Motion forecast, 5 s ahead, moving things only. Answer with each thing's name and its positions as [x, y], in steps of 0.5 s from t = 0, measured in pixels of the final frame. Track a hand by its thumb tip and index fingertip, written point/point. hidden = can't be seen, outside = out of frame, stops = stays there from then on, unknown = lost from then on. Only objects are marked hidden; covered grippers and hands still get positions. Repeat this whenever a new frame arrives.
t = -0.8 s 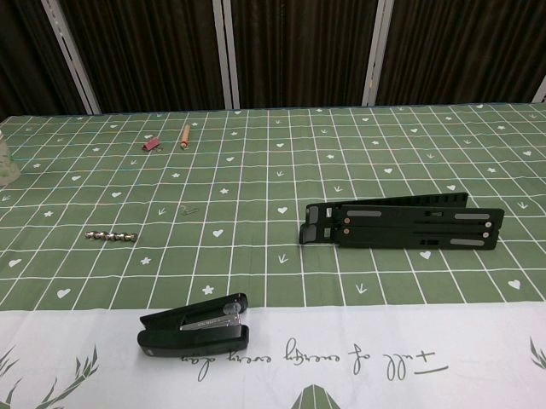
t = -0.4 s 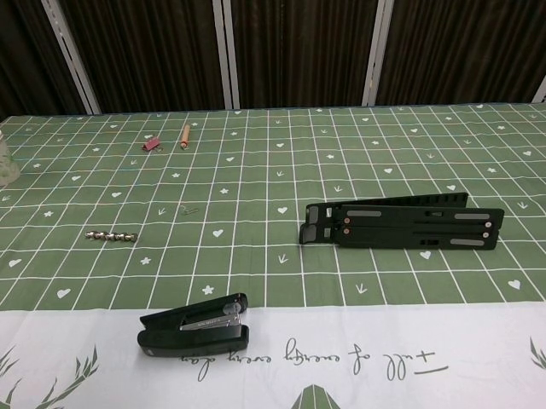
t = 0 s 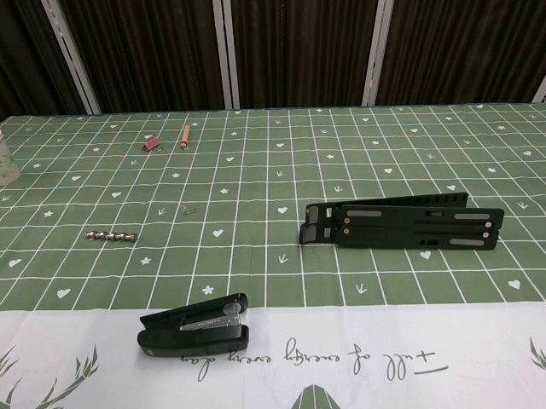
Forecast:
chain of silver magnetic balls: [111, 236] [111, 236] [111, 236] [111, 236] [111, 236] [111, 236] [111, 236] [109, 225] [117, 185] [143, 172] [161, 171]
silver five-fingered robot hand: outside outside [54, 212]/[60, 195] [66, 228]/[70, 212] [77, 239]/[78, 228] [79, 239]/[81, 230] [87, 240]/[90, 231] [83, 225]/[86, 217] [93, 175]/[97, 168] [123, 159]/[129, 152] [142, 157]/[149, 150]

